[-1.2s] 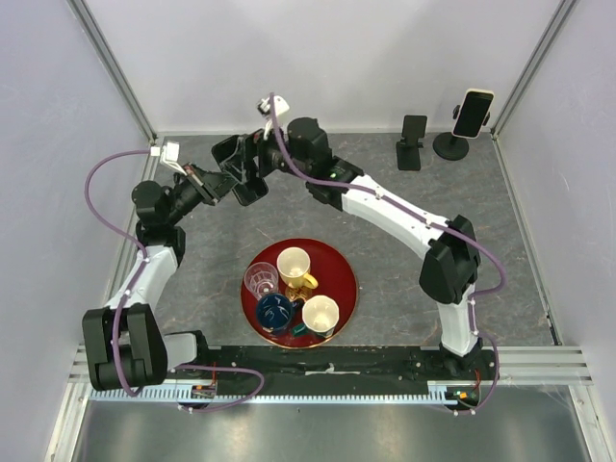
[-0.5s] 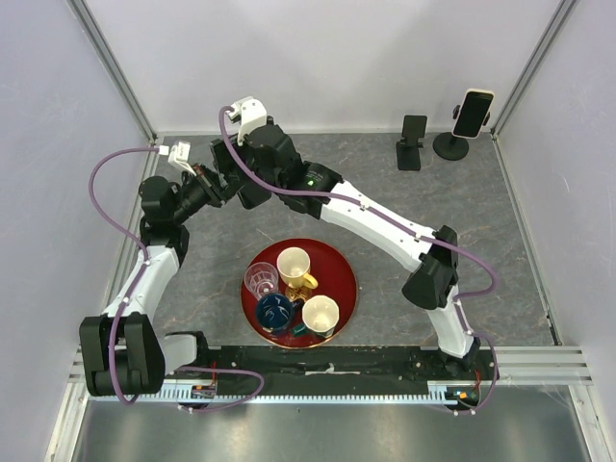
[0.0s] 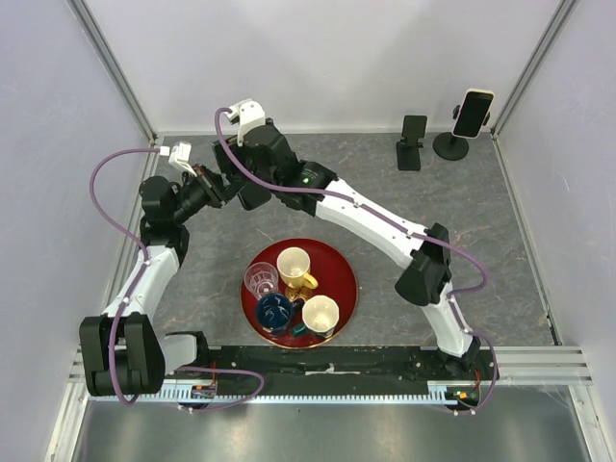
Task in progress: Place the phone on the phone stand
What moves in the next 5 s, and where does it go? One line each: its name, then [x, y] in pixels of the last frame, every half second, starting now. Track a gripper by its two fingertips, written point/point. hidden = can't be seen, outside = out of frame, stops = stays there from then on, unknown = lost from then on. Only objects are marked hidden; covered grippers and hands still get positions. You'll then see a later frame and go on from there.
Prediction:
black smartphone: [242, 173] [243, 173] [244, 173] [244, 172] [299, 163] [386, 124] [408, 113] [413, 117] stops
robot's left gripper: [247, 179]/[247, 179] [248, 179]/[248, 179] [249, 179]/[249, 179] [246, 178]/[248, 178] [242, 174]/[254, 177] [261, 171]/[267, 166] [265, 167]/[270, 163] stops
robot's right gripper: [220, 163]/[252, 147] [222, 161]/[253, 146] [223, 162]/[251, 148] [224, 159]/[252, 146] [281, 150]/[307, 140] [408, 100]/[436, 102] [398, 94]/[425, 94] [407, 95]/[434, 96] [408, 101]/[434, 101] stops

